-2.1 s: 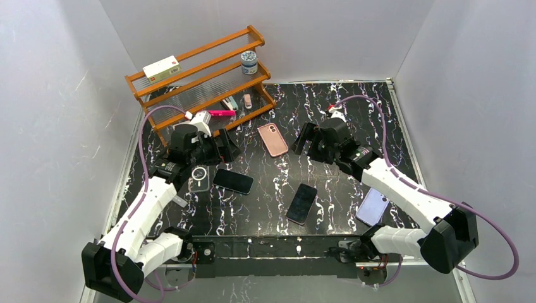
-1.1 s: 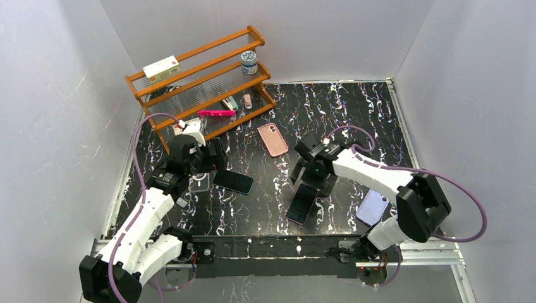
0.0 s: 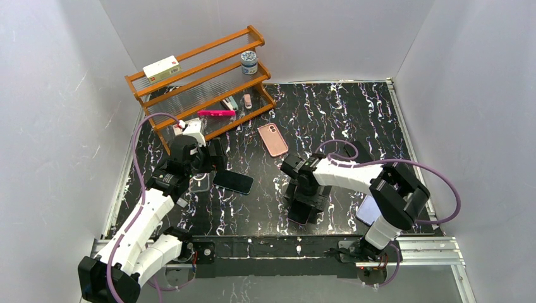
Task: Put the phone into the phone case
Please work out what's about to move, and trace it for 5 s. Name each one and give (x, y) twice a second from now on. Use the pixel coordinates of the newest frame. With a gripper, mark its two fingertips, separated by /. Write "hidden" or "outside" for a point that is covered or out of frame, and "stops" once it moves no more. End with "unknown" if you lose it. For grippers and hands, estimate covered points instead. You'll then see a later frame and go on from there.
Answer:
pink phone case: (273, 140) (273, 140) (273, 140) (273, 140) (273, 140) (273, 141) (274, 152) (274, 172) (278, 181) stops
black phone: (302, 203) (303, 204) (307, 197) (310, 192) (312, 192) (312, 190) (312, 189) (309, 187) (301, 184) (290, 178) (278, 175)
robot's left gripper: (204, 159)/(227, 157) (204, 160)/(226, 157) (221, 155)/(239, 150) (246, 149)/(254, 146) (257, 143)/(264, 140) (262, 142)/(265, 140) (265, 152)/(265, 152) (266, 172)/(266, 172) (267, 178)/(276, 175) (243, 164)/(261, 154) (230, 169)/(248, 163)
robot's right gripper: (293, 203)/(315, 212) (294, 204)/(314, 210) (297, 197)/(316, 202) (301, 191)/(320, 196) (302, 188)/(320, 193) (303, 188)/(322, 193) (304, 187)/(322, 192) (300, 186)/(318, 191) (293, 183)/(310, 188) (282, 181)/(299, 183) (267, 175)/(283, 175)

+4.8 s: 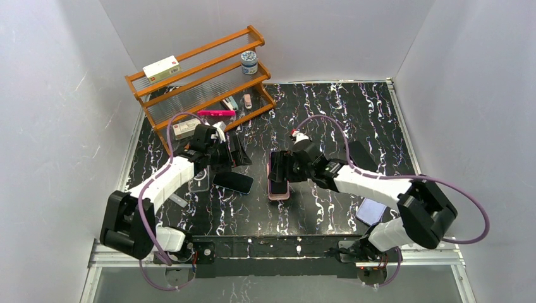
black phone: (279, 173) (277, 177) (275, 180) (274, 181) (274, 181) (275, 181) (276, 181) (277, 181) (278, 181) (279, 182) (282, 184)
robot's left gripper: (233, 169)/(251, 162) (227, 169)/(246, 164) (228, 170)/(246, 165) (238, 174)/(251, 168) (256, 180)/(265, 176) (260, 180)/(267, 178) (266, 178)/(269, 178) (270, 177)/(273, 176) (271, 178)/(273, 177) (271, 180)/(273, 179) (274, 184)/(276, 182)
robot's right gripper: (270, 176)/(286, 175) (266, 178)/(283, 178) (267, 180)/(286, 181) (279, 170)/(292, 172) (285, 177)/(293, 180) stops

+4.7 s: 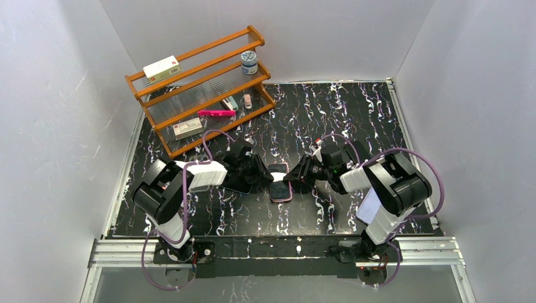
pink phone case: (280, 182) (283, 186) (286, 189) (288, 191) (288, 192) (288, 191) (288, 187) (289, 179) (293, 175) stops
black phone: (280, 182) (283, 185) (286, 188) (287, 190) (288, 191) (288, 190) (288, 186) (289, 179) (293, 175) stops
robot's left gripper: (272, 180)/(274, 179) (276, 191)/(279, 188) (277, 194)/(279, 192) (279, 193)/(280, 192) (280, 193)/(281, 193) (281, 194)/(282, 193) (273, 181)/(288, 173) (270, 160)/(281, 152) (279, 155)/(281, 152) (282, 152)/(283, 151) (284, 162)/(287, 157)
robot's right gripper: (284, 178)/(287, 181) (283, 181)/(286, 184) (282, 178)/(288, 185) (291, 183)/(295, 187) (292, 186)/(294, 188) (291, 186)/(292, 188) (291, 182)/(291, 183) (293, 174)/(293, 174) (297, 170)/(297, 170) stops

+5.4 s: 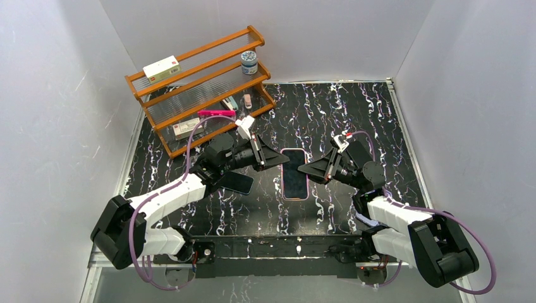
pink phone case: (294, 174) (293, 170) (292, 165) (293, 160) (293, 160) (294, 160) (294, 164) stops
black phone: (294, 174) (293, 170) (292, 165) (293, 160) (293, 160) (294, 160) (294, 164) stops
robot's left gripper: (288, 159)/(288, 159) (285, 166)/(291, 162) (287, 165)/(288, 165) (285, 173)/(287, 170) (285, 171)/(286, 170) (285, 174)/(285, 174) (273, 178)/(280, 172) (279, 169)/(284, 163) (283, 163)/(284, 162) (283, 152)/(283, 152) (280, 158)/(280, 157)
robot's right gripper: (299, 168)/(298, 170) (299, 163)/(299, 164) (297, 159)/(297, 160) (299, 154)/(298, 156) (299, 155)/(299, 156) (300, 153)/(300, 155) (298, 161)/(298, 162) (294, 166)/(294, 167) (294, 167)/(294, 171) (298, 178)/(298, 181) (298, 182)/(298, 183)

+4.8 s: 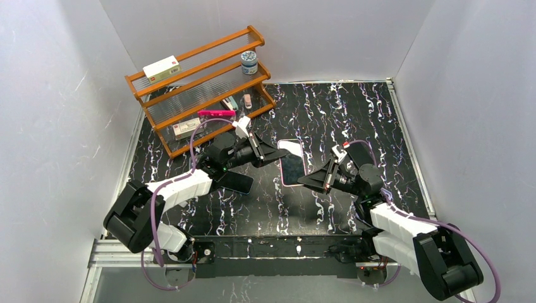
pink phone case: (292, 162) (287, 170) (286, 177) (286, 183) (286, 184) (285, 183) (286, 175) (286, 177) (286, 178) (284, 173) (286, 162)
black phone: (292, 162) (287, 170) (286, 177) (286, 183) (286, 184) (285, 183) (286, 175) (286, 177) (286, 178) (284, 173) (286, 162)
robot's left gripper: (283, 153)/(284, 152) (280, 161)/(281, 161) (282, 169)/(282, 169) (281, 173)/(281, 173) (279, 174)/(280, 174) (279, 174)/(279, 174) (279, 165)/(279, 165) (273, 158)/(277, 156) (274, 158)/(274, 158) (259, 159)/(271, 160) (234, 159)/(255, 165)
robot's right gripper: (299, 180)/(299, 180) (298, 179)/(300, 184) (296, 167)/(300, 168) (296, 163)/(297, 163) (296, 164)/(296, 164) (294, 166)/(296, 168) (289, 176)/(289, 176) (289, 179)/(289, 179) (288, 180)/(289, 180) (287, 175)/(287, 175) (286, 156)/(287, 157)

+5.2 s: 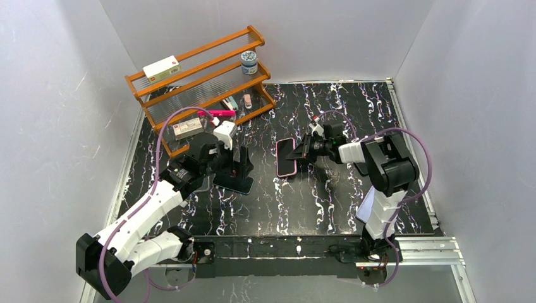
lavender phone case: (373, 207) (373, 207) (374, 205) (374, 205) (374, 206) (374, 207) (367, 204) (343, 197) (321, 197) (305, 202) (304, 202)
robot's left gripper: (232, 160)/(253, 165) (228, 159)/(250, 165) (224, 158)/(246, 163) (223, 157)/(245, 162) (223, 157)/(245, 162) (223, 157)/(245, 162) (223, 157)/(245, 162) (223, 157)/(245, 162) (218, 155)/(242, 159) stops
robot's right gripper: (287, 158)/(289, 159) (288, 153)/(298, 158) (312, 149)/(329, 163) (343, 177)/(355, 190) (357, 183)/(365, 194) (363, 193)/(368, 200) (363, 196)/(363, 196) (342, 180)/(342, 180) (301, 200)/(301, 200) (293, 197)/(297, 197) (305, 164)/(326, 170)

